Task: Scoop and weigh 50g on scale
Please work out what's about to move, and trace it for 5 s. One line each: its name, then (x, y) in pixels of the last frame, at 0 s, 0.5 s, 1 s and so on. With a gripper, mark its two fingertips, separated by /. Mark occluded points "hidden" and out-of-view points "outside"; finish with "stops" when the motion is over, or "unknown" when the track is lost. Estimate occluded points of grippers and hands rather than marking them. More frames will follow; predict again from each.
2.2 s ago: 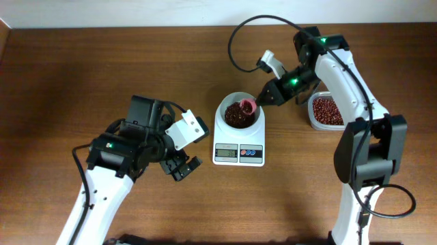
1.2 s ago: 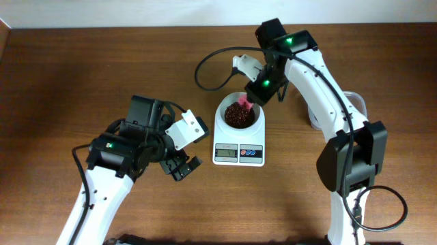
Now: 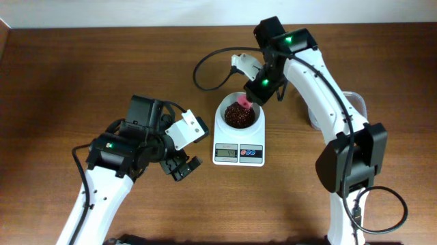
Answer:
pink measuring scoop: (250, 97) (249, 95) (304, 99) (347, 102) (335, 102) (329, 104) (345, 107) (355, 101) (320, 92) (273, 97) (256, 102)
robot's right gripper: (249, 99)/(249, 99) (247, 98)/(247, 98) (361, 72)/(362, 72) (342, 104)/(342, 104) (331, 101)/(331, 101) (319, 108)/(319, 108) (346, 107)/(346, 107) (362, 101)/(362, 101) (321, 90)/(321, 90) (258, 103)/(258, 103) (256, 102)/(256, 102)

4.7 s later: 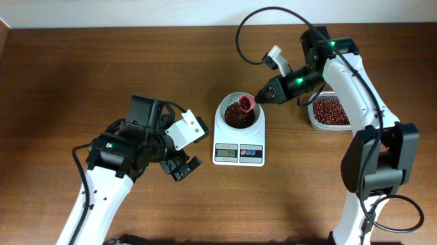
pink measuring scoop: (258, 100) (255, 103) (258, 102) (260, 100) (261, 99) (273, 95) (323, 87) (350, 87) (314, 61) (267, 88) (255, 98)
robot's right gripper: (257, 100)/(257, 100) (254, 102)/(254, 102) (257, 102)/(257, 102) (258, 103)/(258, 103) (258, 102)/(258, 102) (271, 93)/(271, 93) (329, 89)/(329, 90) (350, 95)/(350, 95) (302, 58)/(302, 58) (256, 90)/(256, 90) (252, 98)/(252, 97)

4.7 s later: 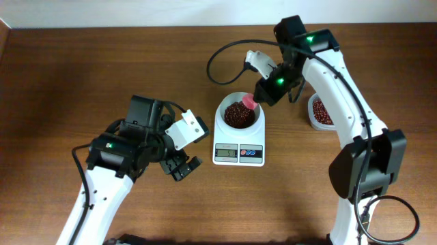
pink measuring scoop: (257, 97) (253, 98) (250, 99) (249, 103) (253, 99) (264, 89) (295, 74) (343, 62) (354, 80) (353, 85) (325, 71)
robot's right gripper: (255, 99)/(256, 99) (248, 100)/(248, 99) (250, 101)/(250, 101) (248, 105)/(248, 105) (248, 111)/(248, 111) (256, 91)/(256, 91) (276, 73)/(277, 73) (351, 67)/(351, 66) (347, 82)/(347, 82) (349, 88)/(350, 88) (321, 63)/(321, 63)

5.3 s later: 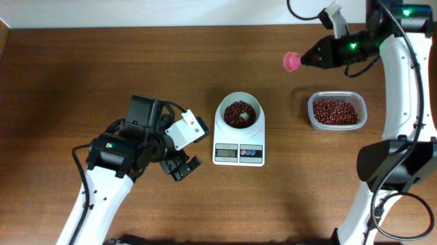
pink measuring scoop: (303, 60) (300, 66) (300, 72) (318, 76) (348, 114) (369, 151) (358, 145) (353, 137) (353, 116) (357, 123) (354, 124)
robot's right gripper: (301, 62)/(302, 62) (298, 55)/(298, 55) (301, 72)/(301, 72) (318, 69)/(318, 69) (354, 119)/(354, 119) (370, 146)/(370, 146) (362, 147)/(362, 147) (357, 140)/(357, 140) (357, 116)/(357, 116) (355, 120)/(359, 128) (348, 119)/(359, 144)

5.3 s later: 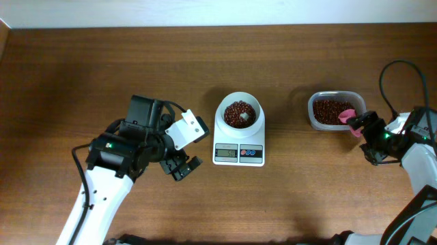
robot's right gripper: (349, 120)/(361, 143) (341, 129)/(362, 146) (372, 117)/(398, 141) (359, 142)/(391, 159) (316, 167)/(339, 173) (320, 163)/(346, 170) (305, 160)/(337, 151) (310, 155)/(346, 147) (313, 150)/(349, 145) (316, 149)/(352, 146) (309, 151)/(345, 146)

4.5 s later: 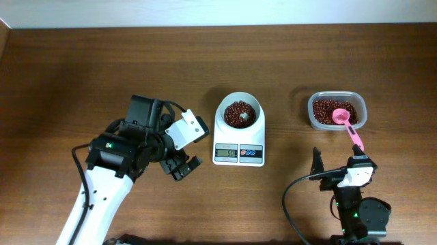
robot's left gripper: (181, 131)/(201, 162) (181, 131)/(201, 162) (181, 131)/(201, 162) (166, 165)/(187, 196) (136, 178)/(167, 210) (117, 178)/(156, 202) (110, 151)/(156, 164) (106, 164)/(150, 168) (116, 148)/(157, 151) (118, 146)/(156, 147) (126, 147)/(163, 151)

